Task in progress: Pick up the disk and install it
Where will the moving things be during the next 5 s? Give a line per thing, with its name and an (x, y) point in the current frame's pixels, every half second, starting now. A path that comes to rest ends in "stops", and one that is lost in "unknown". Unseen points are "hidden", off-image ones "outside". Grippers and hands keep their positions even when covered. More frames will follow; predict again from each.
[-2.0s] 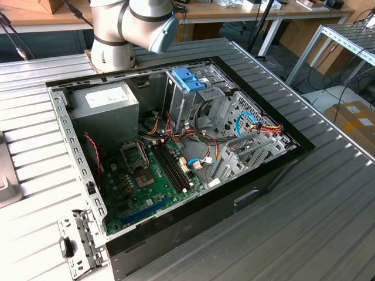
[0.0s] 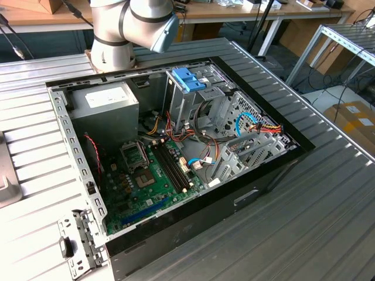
hard drive in blue caddy: hidden hidden hidden hidden hidden hidden (3, 142) (5, 140) (6, 138) (7, 135) (8, 132)

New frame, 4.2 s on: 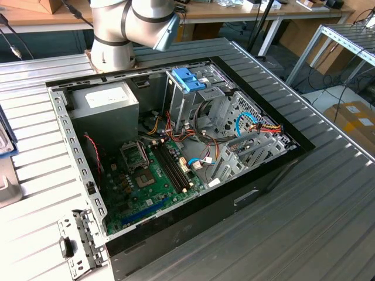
hard drive in blue caddy: (6, 137) (8, 134) (9, 130) (10, 126) (11, 121) (12, 119) (13, 117) (15, 115) (17, 115) (19, 114) (20, 114)

